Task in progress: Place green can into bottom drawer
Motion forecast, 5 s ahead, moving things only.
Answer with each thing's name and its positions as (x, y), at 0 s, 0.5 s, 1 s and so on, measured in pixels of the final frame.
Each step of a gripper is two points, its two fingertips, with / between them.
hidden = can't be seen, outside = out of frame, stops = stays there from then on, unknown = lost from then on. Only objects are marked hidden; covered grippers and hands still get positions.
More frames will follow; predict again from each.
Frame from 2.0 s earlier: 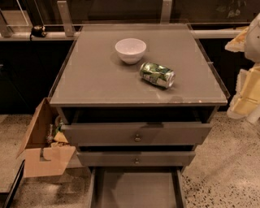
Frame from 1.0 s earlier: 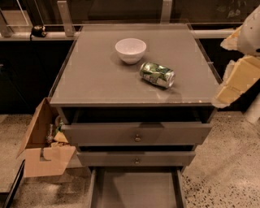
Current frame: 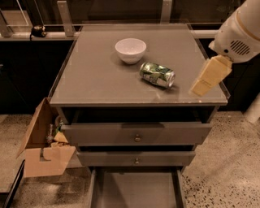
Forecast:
robot gripper: (193, 94)/(210, 46) (175, 83)/(195, 41) (172, 78)/(195, 40) (167, 77)/(190, 41) (163, 75)/(186, 42) (158, 74)/(180, 44) (152, 76)/(174, 48) (148, 81)/(171, 53) (147, 82)/(170, 56) (151, 81)/(168, 60) (155, 77)/(164, 67)

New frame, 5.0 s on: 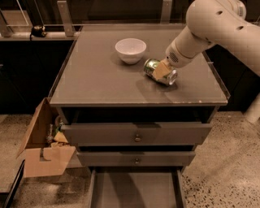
green can: (160, 72) (160, 72) (160, 72) (160, 69) (161, 62) (162, 60) (162, 58) (164, 62) (166, 64) (168, 65) (168, 66)
robot gripper: (155, 77)/(164, 67) (155, 77)/(164, 67) (155, 77)/(164, 67) (155, 74)/(164, 64) (156, 67)/(165, 56) (157, 66)/(166, 54) (157, 65)/(166, 52) (160, 68)/(168, 55) (163, 71)/(171, 56) (166, 73)/(174, 57) (166, 74)/(174, 57)

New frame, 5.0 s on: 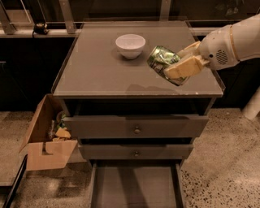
green can: (168, 66) (168, 66) (167, 75) (165, 88) (165, 99) (164, 111) (163, 116) (162, 130) (161, 137) (161, 141) (160, 146)
robot gripper: (166, 74)/(174, 57) (166, 74)/(174, 57) (164, 83)/(173, 67) (162, 96)/(171, 80) (161, 107)/(170, 92) (160, 118)/(169, 104) (159, 124)/(168, 109) (158, 137)/(167, 123) (158, 144)/(166, 131) (157, 148)/(166, 136) (157, 152)/(165, 141)

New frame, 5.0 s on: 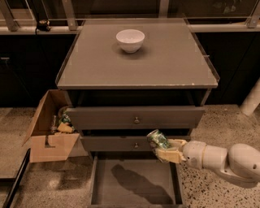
green can: (160, 146) (159, 152) (157, 156) (156, 160) (155, 163) (152, 167) (151, 169) (148, 171) (145, 174) (142, 176) (141, 179)
robot gripper: (157, 152)/(165, 141) (155, 157)/(163, 147) (154, 161)/(162, 152) (152, 165)/(160, 157) (151, 168)/(159, 161) (148, 172)/(157, 166) (147, 174)/(156, 167) (144, 175)/(153, 170) (142, 177)/(150, 172) (139, 180)/(148, 175) (138, 182)/(146, 178)

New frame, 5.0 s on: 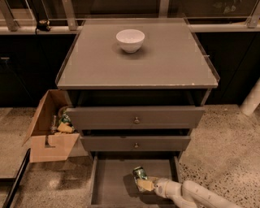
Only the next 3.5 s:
green can: (141, 179) (140, 179) (139, 178) stops
robot gripper: (138, 182)/(146, 178) (137, 182)/(145, 178) (135, 181)/(144, 178) (134, 180)/(142, 177) (133, 179)/(141, 176) stops

